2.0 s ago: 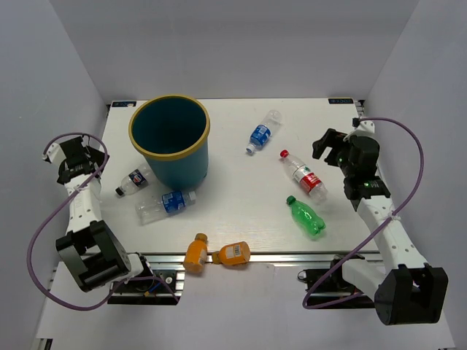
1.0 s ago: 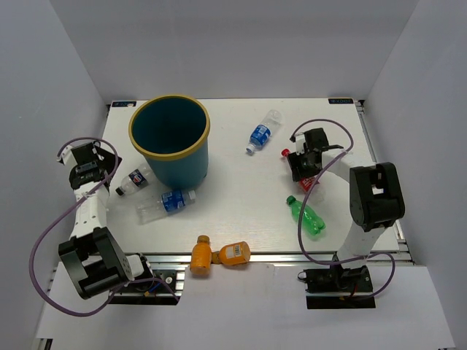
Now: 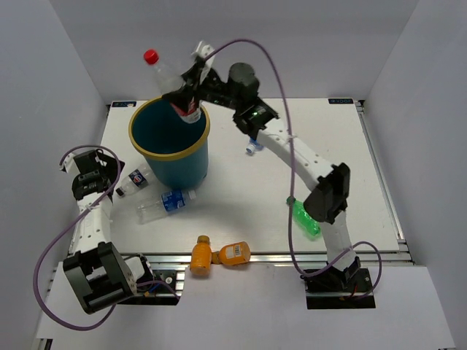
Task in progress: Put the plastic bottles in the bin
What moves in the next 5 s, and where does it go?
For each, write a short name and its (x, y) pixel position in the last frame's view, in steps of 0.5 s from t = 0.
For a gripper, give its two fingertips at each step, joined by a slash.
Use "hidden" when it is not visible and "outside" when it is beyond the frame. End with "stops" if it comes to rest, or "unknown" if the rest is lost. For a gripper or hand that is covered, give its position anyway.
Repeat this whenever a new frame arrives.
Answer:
clear bottle with red cap and label: (175, 89) (173, 132) (170, 139) (169, 140) (169, 140) (169, 140) (169, 141) (169, 141) (169, 141) (167, 142) (161, 151)
small clear bottle with black cap: (136, 179) (136, 179) (136, 178) (136, 178) (136, 177) (135, 175) (130, 171) (98, 135) (151, 75) (178, 133) hidden
robot's left gripper: (108, 186)/(119, 164) (115, 183)/(127, 163) (120, 186)/(136, 171) (125, 187)/(142, 174) (125, 184)/(135, 165) (135, 182)/(139, 160) (135, 182)/(135, 163) (94, 151)/(95, 135) (142, 73)/(155, 65) (151, 107)/(175, 98) (105, 106)/(128, 90)
robot's right gripper: (163, 95)/(169, 82) (185, 104)/(197, 83) (243, 118)/(256, 101) (254, 122)/(268, 105) (258, 120)/(272, 105) (270, 122)/(285, 109) (285, 117)/(302, 105) (290, 116)/(308, 103) (288, 118)/(306, 106) (276, 111)/(296, 109) (264, 116)/(283, 120)

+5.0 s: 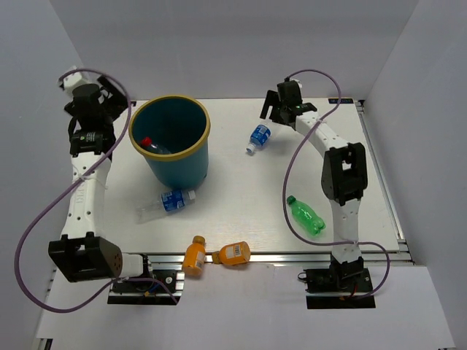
clear bottle with red cap and label: (161, 152) (168, 144) stops
small clear bottle with blue label: (263, 132) (263, 133) (226, 137) (189, 141) (156, 145) stops
large clear bottle with blue label: (165, 204) (165, 204) (165, 204) (165, 204) (165, 204) (165, 204) (165, 204) (165, 205) (163, 205) (158, 171) (152, 122)
robot's left gripper: (100, 112)/(122, 95) (86, 164)/(102, 142) (94, 177)/(105, 153) (108, 191)/(117, 167) (121, 199)/(130, 176) (135, 213)/(144, 190) (145, 220)/(150, 197) (146, 218)/(150, 197) (142, 214)/(148, 196) (131, 164)/(143, 149) (118, 110)/(127, 95)
robot's right gripper: (263, 116)/(282, 121) (257, 125)/(273, 132) (245, 94)/(256, 93) (156, 81)/(165, 65) (153, 110)/(166, 88) (232, 104)/(252, 86) (268, 120)/(291, 108) (277, 123)/(299, 114) (281, 123)/(303, 115) (287, 120)/(310, 113) (286, 125)/(308, 114)

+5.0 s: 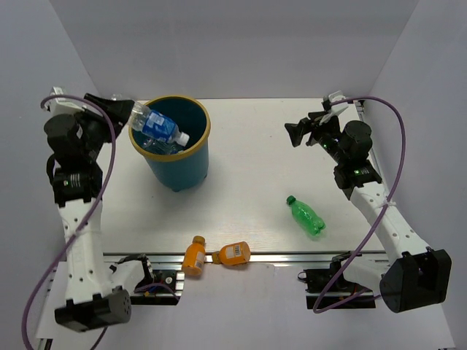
large clear bottle with blue label: (150, 122) (170, 127) (191, 140) (192, 139) stops
green bottle: (306, 217) (306, 217) (306, 217) (306, 217) (282, 166) (216, 118) (175, 142) (177, 146) stops
robot's left gripper: (121, 115)/(131, 100) (123, 113)/(136, 95) (114, 94)/(131, 78) (114, 119)/(131, 101) (107, 143)/(122, 122) (122, 176)/(137, 158) (153, 206)/(169, 193) (156, 219)/(173, 206) (147, 213)/(163, 196) (168, 218)/(187, 205) (178, 242)/(197, 231)
robot's right gripper: (286, 123)/(308, 113) (289, 156)/(308, 143) (297, 186)/(318, 179) (290, 213)/(311, 207) (280, 189)/(295, 184) (198, 112)/(207, 97) (156, 128)/(168, 112) (207, 80)/(225, 65) (237, 91)/(255, 79) (253, 91)/(270, 82) (260, 107)/(277, 99)

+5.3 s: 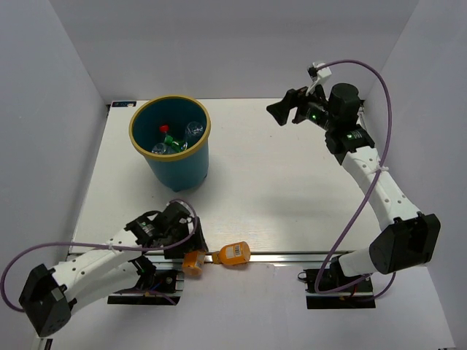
slim orange bottle: (194, 257) (205, 228) (232, 168) (206, 122) (168, 114) (177, 126) stops
wide orange bottle with barcode: (232, 254) (232, 254) (232, 254) (232, 254) (232, 254) (234, 255) (238, 256) (220, 223) (191, 153) (180, 126) (184, 140)
robot's left gripper: (185, 256)/(207, 250) (191, 244)/(210, 241) (236, 174)/(255, 176) (179, 104)/(200, 97) (154, 120)/(179, 109) (126, 99)/(153, 86) (95, 152)/(115, 131) (103, 177)/(120, 154) (113, 184)/(129, 162) (111, 184)/(127, 162) (111, 181)/(126, 159)
robot's right gripper: (268, 107)/(287, 98) (278, 121)/(297, 114) (279, 141)/(296, 132) (274, 169)/(286, 151) (241, 234)/(239, 209) (232, 254)/(228, 231) (241, 266)/(239, 246) (227, 247)/(227, 229) (173, 125)/(186, 106) (173, 118)/(190, 97) (285, 118)/(308, 115)

